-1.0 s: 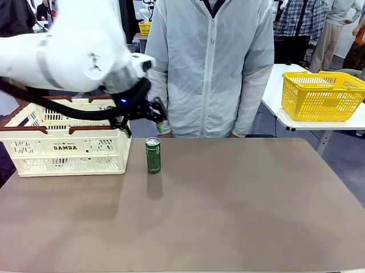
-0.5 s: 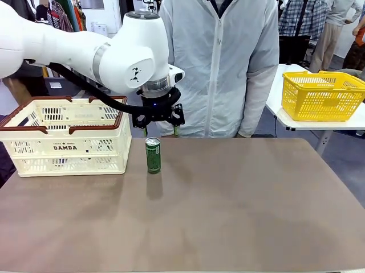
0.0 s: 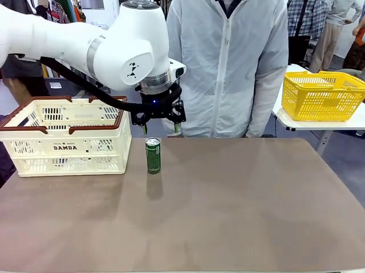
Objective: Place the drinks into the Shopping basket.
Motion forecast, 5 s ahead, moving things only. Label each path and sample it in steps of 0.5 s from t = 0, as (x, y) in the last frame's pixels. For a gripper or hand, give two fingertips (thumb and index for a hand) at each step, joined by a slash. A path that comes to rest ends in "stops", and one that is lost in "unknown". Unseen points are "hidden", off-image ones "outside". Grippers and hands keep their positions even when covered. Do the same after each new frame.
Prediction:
green drink can: (153, 155) (153, 155) (153, 155) (153, 155) (153, 156) (149, 144) (131, 84) (54, 76) (40, 86) (42, 101) (44, 115)
human hand on the left: (183, 145)/(180, 154) (184, 144)/(181, 153) (184, 144)/(181, 153) (180, 144)/(176, 154) (177, 144)/(174, 154) (175, 144)/(172, 154) stops
human hand on the right: (242, 145)/(245, 154) (247, 146)/(249, 155) (248, 147)/(250, 156) (241, 145)/(243, 155) (237, 145)/(240, 154) (235, 140)/(237, 148) (236, 119)/(239, 122) (190, 44)/(187, 48) (196, 58)/(193, 63) (214, 94)/(214, 100) (232, 130)/(235, 138)
robot's left gripper: (175, 130)/(147, 131) (163, 130)/(138, 134) (167, 145)/(143, 148) (167, 150)/(143, 153) (160, 152)/(146, 153) (160, 147)/(146, 148) (138, 80)/(120, 83) (57, 59)/(40, 63) (42, 88)/(25, 92) (42, 85)/(25, 90) (49, 111)/(33, 113)

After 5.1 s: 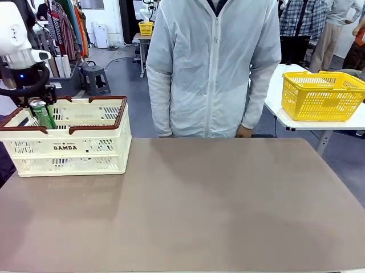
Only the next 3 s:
green drink can: (44, 118) (45, 130) (48, 155) (47, 162) (50, 162) (53, 162) (55, 163)
human hand on the left: (173, 145)/(170, 154) (174, 145)/(171, 154) (172, 145)/(169, 154) (169, 144)/(166, 154) (166, 144)/(163, 153) (163, 143)/(160, 152) (160, 143)/(157, 152)
human hand on the right: (236, 138)/(239, 145) (233, 143)/(236, 152) (235, 143)/(237, 152) (232, 143)/(234, 152) (229, 143)/(232, 152) (227, 144)/(229, 153) (224, 144)/(227, 153)
robot's left gripper: (50, 114)/(34, 116) (51, 124)/(36, 125) (55, 121)/(34, 124) (56, 112)/(31, 116) (48, 92)/(30, 104) outside outside

